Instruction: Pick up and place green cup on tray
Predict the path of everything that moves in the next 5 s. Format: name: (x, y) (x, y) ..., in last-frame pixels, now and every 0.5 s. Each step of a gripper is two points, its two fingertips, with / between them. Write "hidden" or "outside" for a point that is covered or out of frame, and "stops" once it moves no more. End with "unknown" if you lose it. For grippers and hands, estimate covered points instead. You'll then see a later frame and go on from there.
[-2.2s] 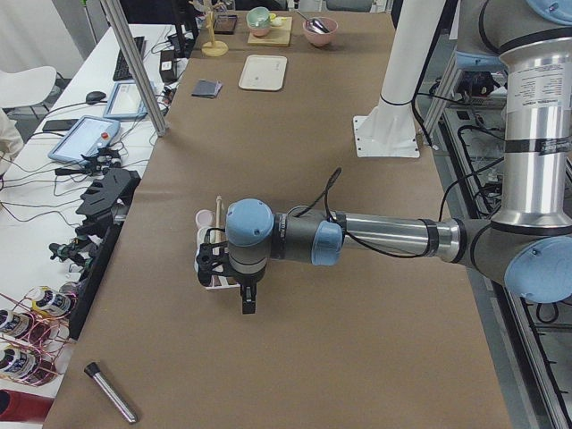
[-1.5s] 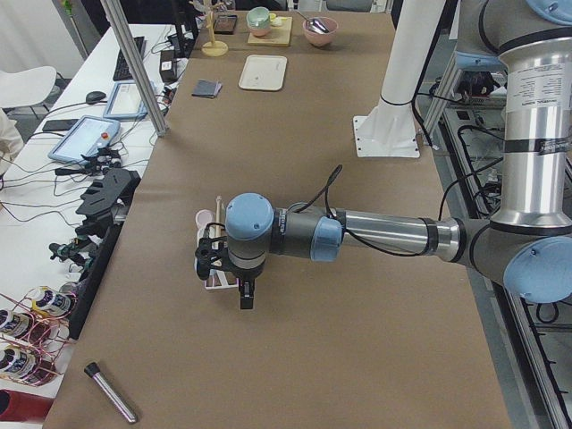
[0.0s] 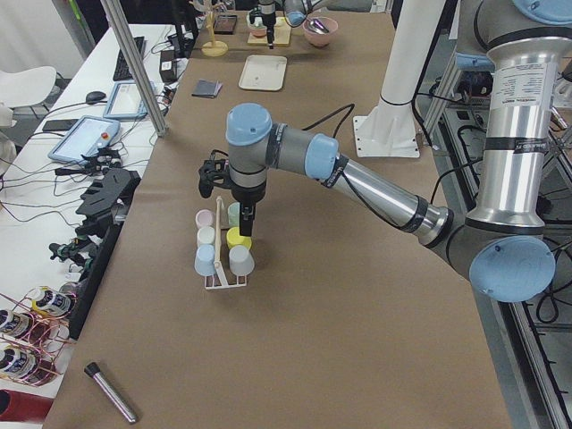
cream rectangular tray: (263, 72) (263, 72) (263, 72) (263, 72) (263, 72) (264, 71) (265, 68) (265, 64) (264, 70) (264, 82) (268, 102)
robot's left gripper: (247, 235)/(250, 206) (257, 192)/(262, 167) (271, 160)/(282, 140) (272, 152)/(295, 143) (276, 154)/(300, 160) (273, 170)/(294, 187) (263, 195)/(276, 216) (258, 198)/(267, 218) (254, 199)/(261, 219) (248, 199)/(256, 219) (244, 207)/(252, 227)
robot's right gripper: (272, 49)/(273, 41) (273, 56)/(274, 48) (274, 59)/(275, 51) (275, 59)/(275, 54) (275, 57)/(275, 56) (274, 56)/(274, 55) (273, 52)/(273, 51) (273, 45)/(273, 45) (271, 49)/(271, 48) (272, 66)/(272, 66) (279, 87)/(279, 87)

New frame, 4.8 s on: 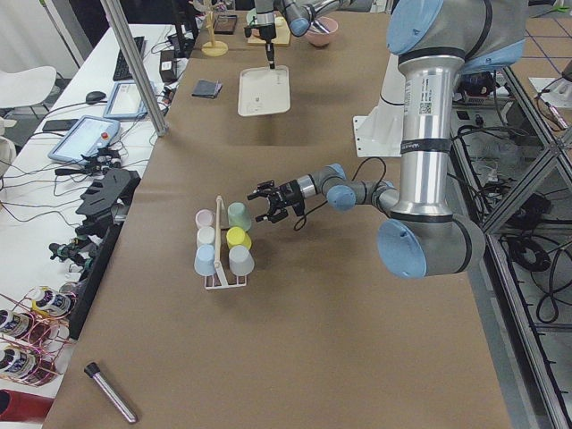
green cup: (239, 216) (239, 216) (238, 216) (238, 217) (237, 217) (235, 215) (235, 206) (240, 188) (247, 174) (263, 154) (267, 137)
cream rectangular tray: (264, 90) (273, 117) (279, 137) (280, 142) (281, 147) stops
robot's left gripper: (245, 204)/(253, 224) (243, 209)/(251, 229) (239, 213)/(247, 232) (237, 212)/(245, 231) (235, 210)/(243, 228) (229, 208)/(236, 224) (230, 199)/(236, 214) (235, 170)/(239, 190) (241, 163)/(246, 182) (256, 155)/(268, 162) (261, 139)/(274, 139)
robot's right gripper: (275, 78)/(275, 77) (286, 100)/(286, 100) (293, 115)/(293, 114) (295, 120)/(295, 119) (292, 120)/(293, 117) (279, 100)/(279, 93) (283, 66)/(278, 60) (296, 40)/(291, 33) (300, 22)/(297, 16) (302, 14)/(300, 8) (302, 11)/(301, 4)

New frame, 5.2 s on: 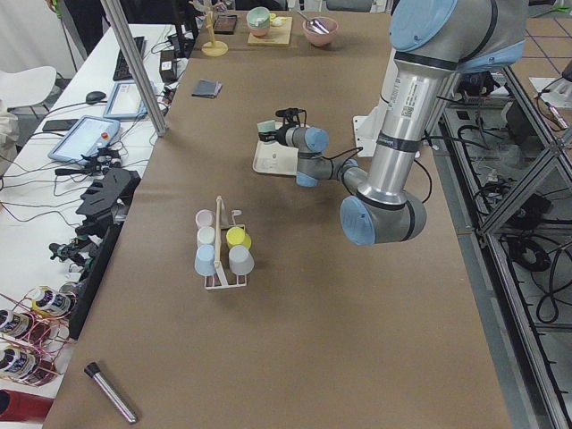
green cup: (266, 131) (273, 130) (280, 130) (283, 130) (282, 130) (282, 130) (282, 132) (282, 133) hidden hidden hidden
robot's left gripper: (260, 135)/(273, 133) (272, 136)/(284, 131) (280, 134)/(292, 128) (279, 136)/(291, 130) (277, 135)/(290, 129) (275, 134)/(288, 129) (275, 138)/(292, 132) (275, 133)/(293, 127) (262, 124)/(281, 119) (216, 150)/(235, 143) (197, 236)/(210, 214)

